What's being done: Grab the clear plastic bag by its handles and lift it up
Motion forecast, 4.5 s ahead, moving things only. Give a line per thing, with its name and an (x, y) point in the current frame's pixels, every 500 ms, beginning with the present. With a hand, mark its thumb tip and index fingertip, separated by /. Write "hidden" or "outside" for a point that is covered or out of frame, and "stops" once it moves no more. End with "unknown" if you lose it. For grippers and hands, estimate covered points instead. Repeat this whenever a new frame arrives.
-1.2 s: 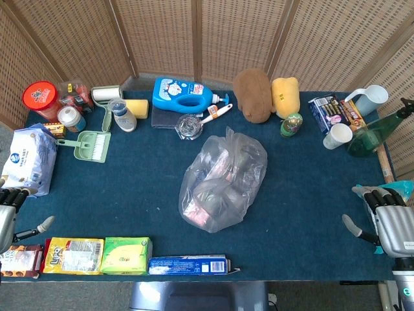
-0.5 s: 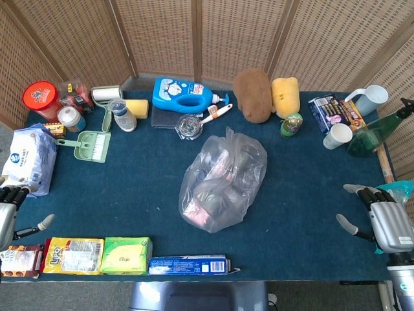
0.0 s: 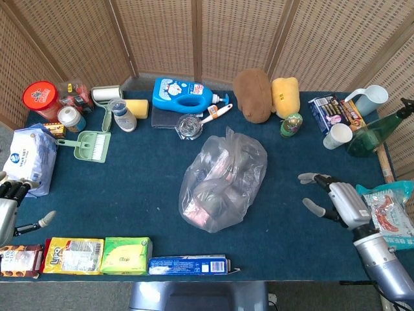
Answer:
clear plastic bag with items: (223, 181) (223, 181) (223, 181) (222, 182) (220, 181) (220, 180) (220, 179) (217, 178) (219, 173) (226, 164)
left robot hand: (54, 213)/(38, 185) (52, 210)/(36, 184) (47, 207)/(31, 183) (44, 207)/(28, 184) (41, 207)/(25, 185) (40, 208)/(25, 186) (40, 208)/(25, 186) (41, 208)/(26, 187) (43, 210)/(27, 188) (44, 212)/(29, 189)
right robot hand: (305, 200)/(299, 177) (270, 189)/(265, 171) (242, 178)/(234, 165) (216, 172)/(205, 165) (207, 161)/(191, 158) (203, 152)/(184, 155) (200, 145)/(179, 153) (212, 114)/(177, 138) (212, 119)/(203, 135) (229, 110)/(229, 130)

